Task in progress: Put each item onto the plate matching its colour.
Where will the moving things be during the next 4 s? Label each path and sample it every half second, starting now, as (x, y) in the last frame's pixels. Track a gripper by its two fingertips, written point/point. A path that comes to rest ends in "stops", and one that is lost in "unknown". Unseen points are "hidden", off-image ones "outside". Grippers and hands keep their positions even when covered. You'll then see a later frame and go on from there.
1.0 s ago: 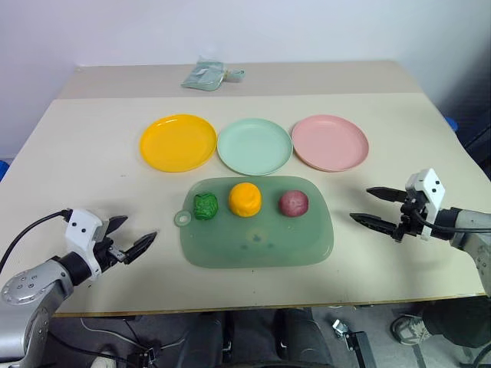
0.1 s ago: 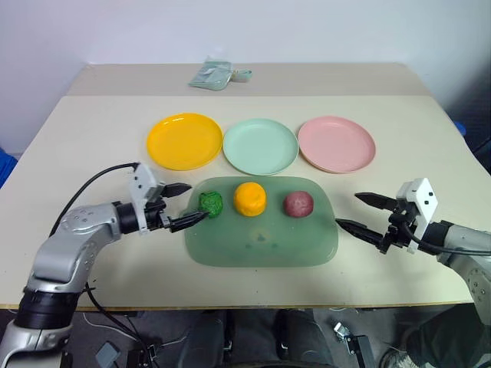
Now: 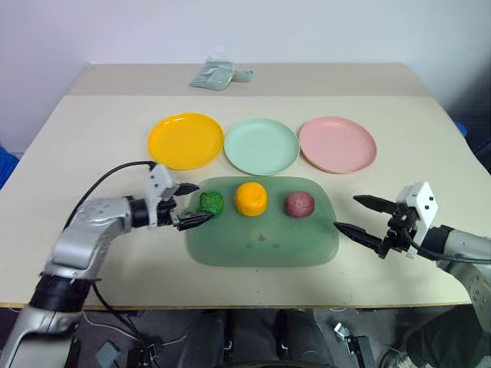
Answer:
green toy vegetable: (211, 204) (227, 172) (243, 140) (248, 148) (249, 149) (249, 149) (245, 149) (241, 149) (238, 149)
yellow-orange toy fruit: (250, 199) (251, 199) (252, 199) (255, 199) (254, 192) (206, 156) (179, 140) (176, 142) (173, 142)
reddish-purple round fruit: (299, 204) (301, 204) (302, 205) (304, 205) (305, 205) (305, 205) (301, 205) (310, 167) (332, 148)
left gripper: (215, 214)/(200, 187) (236, 180)/(219, 159) (257, 146)/(239, 130) (258, 182)/(248, 154) (257, 199)/(247, 172) (218, 160)/(199, 139) (219, 171)/(199, 145) (254, 219)/(239, 186) (253, 216)/(234, 186)
right gripper: (333, 223)/(353, 197) (330, 217)/(352, 191) (328, 211)/(351, 185) (328, 215)/(351, 190) (323, 218)/(345, 192) (315, 216)/(335, 189) (293, 211)/(314, 184) (297, 171)/(319, 154) (321, 134)/(342, 129)

